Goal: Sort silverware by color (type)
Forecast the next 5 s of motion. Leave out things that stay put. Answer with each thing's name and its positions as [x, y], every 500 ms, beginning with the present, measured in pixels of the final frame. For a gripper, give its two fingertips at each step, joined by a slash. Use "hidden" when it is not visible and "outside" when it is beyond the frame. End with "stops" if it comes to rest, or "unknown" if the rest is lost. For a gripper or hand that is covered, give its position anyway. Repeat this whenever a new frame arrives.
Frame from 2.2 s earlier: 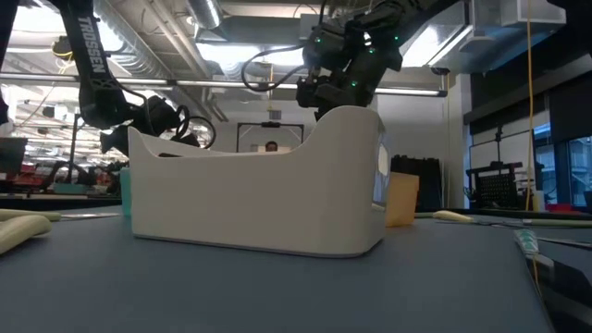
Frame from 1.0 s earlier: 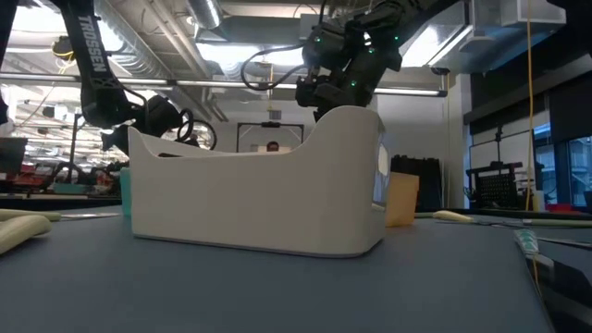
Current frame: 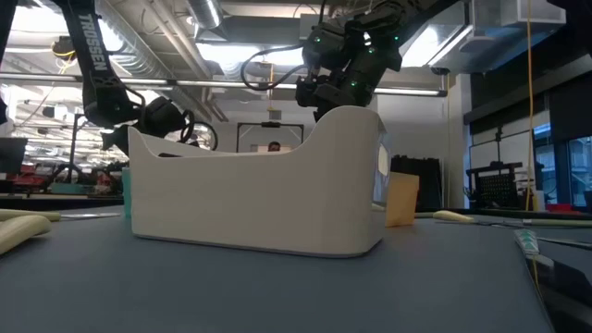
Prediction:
robot's left gripper: [202, 208]/[203, 210] [203, 208]/[204, 210] [201, 211]/[201, 213] [201, 211]/[201, 212] [203, 207]/[203, 207] [202, 207]/[202, 208] [201, 208]/[202, 209] [201, 208]/[202, 209] [201, 208]/[202, 208] [207, 203]/[207, 203] [219, 162]/[219, 161]
robot's right gripper: [311, 162]/[313, 165] [311, 162]/[313, 165] [311, 162]/[313, 165] [311, 162]/[313, 165] [311, 162]/[313, 165] [311, 162]/[313, 165] [311, 162]/[313, 165] [311, 162]/[313, 165] [311, 162]/[313, 165] [311, 162]/[313, 165] [314, 132]/[316, 136]

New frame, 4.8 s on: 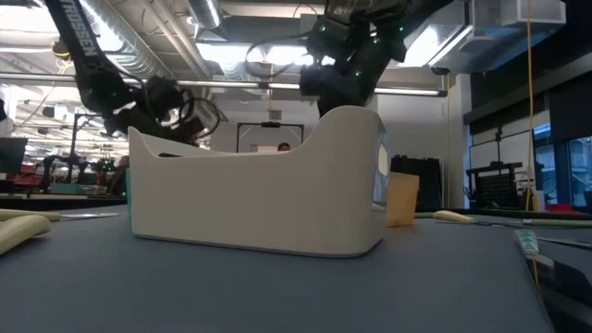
green-handled knife: hidden [250, 130] [240, 118] [208, 115] [198, 111] [201, 98] [218, 88] [234, 126] [246, 162] [246, 163] [239, 169]
robot's left gripper: [214, 180]/[214, 180] [222, 137]/[223, 136] [201, 124]/[200, 123] [151, 122]/[150, 120] [148, 117]/[147, 115] [136, 95]/[134, 92] [136, 96]/[134, 92] [167, 101]/[166, 97] [179, 135]/[179, 131] [181, 138]/[181, 131] [182, 144]/[182, 124]
robot's right gripper: [313, 150]/[315, 154] [322, 114]/[323, 118] [343, 102]/[344, 107] [343, 102]/[344, 107] [342, 102]/[343, 106] [342, 102]/[343, 106] [343, 102]/[343, 106] [359, 110]/[358, 114] [382, 100]/[381, 102] [408, 72]/[407, 75] [415, 62]/[413, 66]

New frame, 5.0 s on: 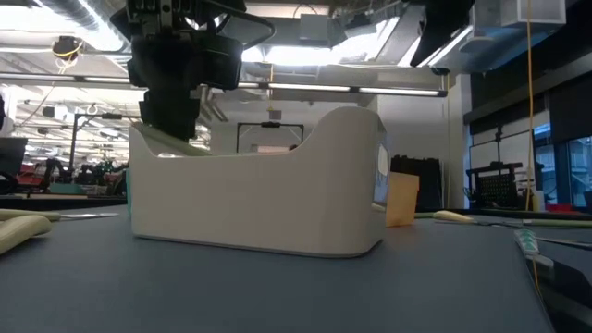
robot's left gripper: [182, 144]/[182, 124] [189, 134]/[191, 112] [229, 88]/[229, 63] [264, 77]/[263, 56] [270, 82]/[267, 65] [272, 85]/[270, 69] stops
robot's right gripper: [415, 62]/[413, 66] [420, 66]/[418, 69] [427, 71]/[425, 74] [452, 97]/[451, 99] [479, 131]/[478, 132] [445, 142]/[447, 143] [444, 157]/[451, 157] [434, 181]/[441, 181] [434, 202]/[441, 201] [438, 207]/[445, 205] [437, 208]/[445, 207]

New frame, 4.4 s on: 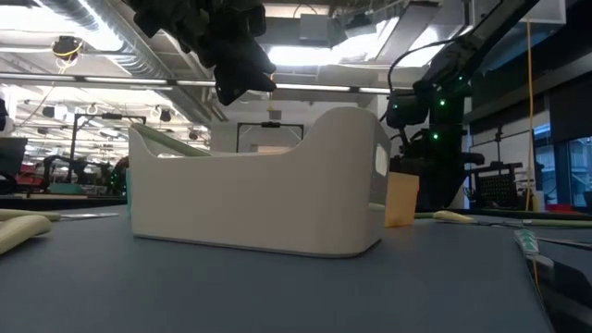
yellow-handled knife: [475, 221] [475, 221] [475, 221] [475, 221] [475, 221] [475, 221] [475, 221] [475, 220] [469, 216] [439, 193] [409, 170]
robot's left gripper: [273, 87]/[272, 72] [273, 87]/[272, 72] [273, 87]/[272, 72] [273, 87]/[272, 72] [273, 87]/[272, 72] [273, 87]/[272, 72] [273, 87]/[272, 72] [273, 87]/[272, 72] [273, 87]/[272, 72] [273, 87]/[272, 72] [276, 97]/[277, 86]
robot's right gripper: [438, 207]/[445, 206] [437, 208]/[445, 207] [442, 208]/[451, 207] [443, 209]/[451, 208] [444, 209]/[452, 208] [444, 209]/[452, 208] [447, 224]/[456, 223] [449, 225]/[455, 224] [451, 225]/[454, 224] [440, 205]/[443, 204] [410, 178]/[413, 178]

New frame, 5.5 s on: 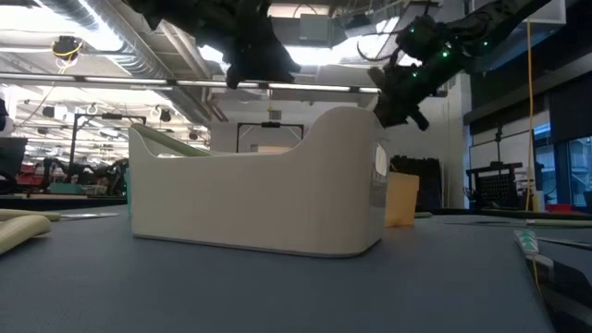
yellow-handled knife: [377, 138] [348, 107] [323, 68] [316, 67] [308, 69] [302, 69] [299, 69] [297, 69] [287, 64] [247, 46] [207, 72]
robot's left gripper: [293, 79]/[298, 70] [300, 61]/[306, 51] [301, 51]/[307, 41] [301, 50]/[307, 42] [304, 63]/[312, 58] [306, 62]/[313, 57] [308, 61]/[311, 59] [308, 61]/[310, 59] [304, 61]/[306, 59] [264, 38]/[265, 36] [221, 81]/[223, 78]
robot's right gripper: [365, 127]/[367, 129] [342, 86]/[343, 88] [322, 41]/[323, 44] [319, 41]/[321, 44] [311, 43]/[312, 46] [306, 36]/[307, 39] [306, 37]/[307, 40] [305, 37]/[308, 43] [309, 37]/[315, 50] [342, 53]/[350, 65] [348, 58]/[356, 70]

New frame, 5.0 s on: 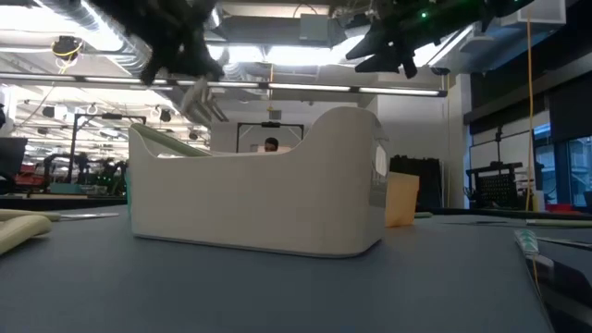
yellow-handled knife: [207, 72] [193, 123] hidden hidden hidden hidden hidden hidden hidden hidden hidden
robot's left gripper: [221, 81]/[223, 78] [202, 130]/[205, 128] [196, 145]/[199, 142] [203, 168]/[207, 166] [200, 177]/[205, 174] [200, 178]/[206, 174] [198, 180]/[209, 172] [204, 154]/[213, 146] [203, 119]/[211, 112] [211, 104]/[217, 98] [211, 115]/[215, 111]

